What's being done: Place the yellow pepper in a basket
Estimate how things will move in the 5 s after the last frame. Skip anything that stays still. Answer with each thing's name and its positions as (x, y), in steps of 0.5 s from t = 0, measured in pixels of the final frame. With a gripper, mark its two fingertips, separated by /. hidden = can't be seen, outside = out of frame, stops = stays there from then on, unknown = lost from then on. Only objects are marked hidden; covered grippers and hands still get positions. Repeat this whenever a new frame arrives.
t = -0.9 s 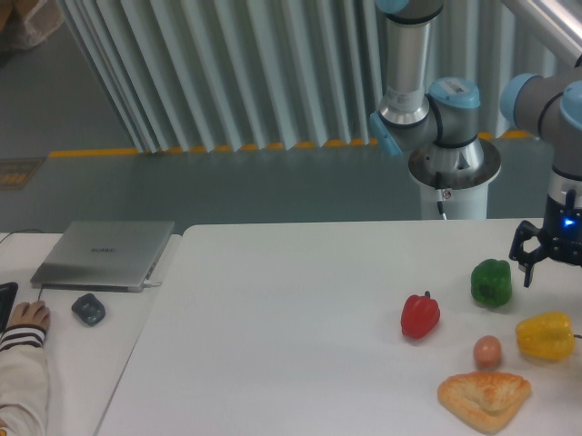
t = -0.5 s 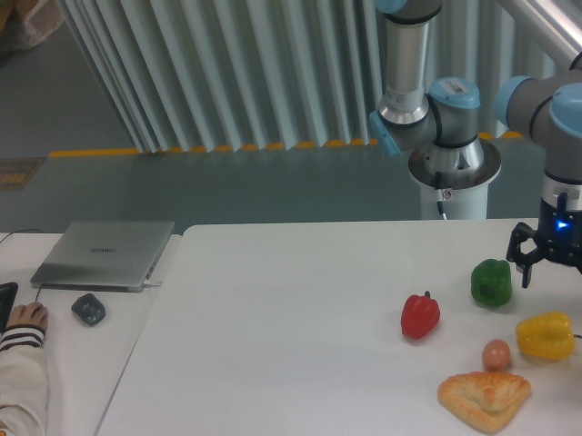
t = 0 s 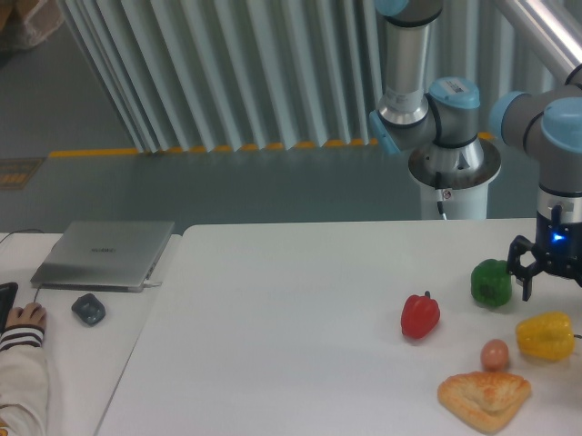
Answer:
yellow bell pepper: (546, 336) (546, 336) (546, 336) (546, 336) (546, 336) (546, 336) (546, 336) (546, 336) (547, 333) (556, 319) (564, 307)
gripper: outside/(531, 301) outside/(528, 304) (580, 324)/(525, 309) (556, 334)/(511, 309) (569, 338)/(548, 298) (573, 332)/(552, 293) (555, 350)/(534, 309) (552, 353)/(533, 312) (551, 344)/(541, 322) (557, 325)/(547, 306) outside/(572, 296)

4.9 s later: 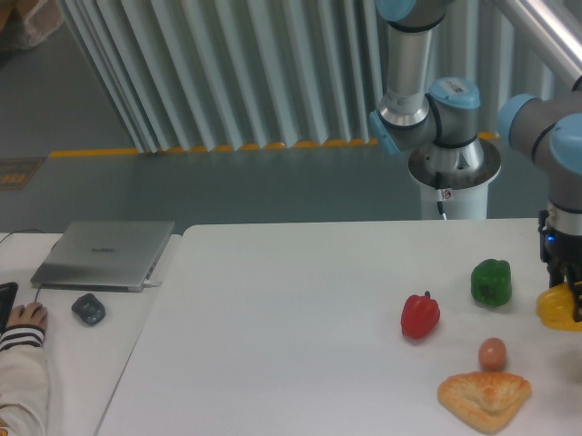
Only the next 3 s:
gripper: outside/(567, 295) outside outside outside outside outside (550, 316)/(519, 278)

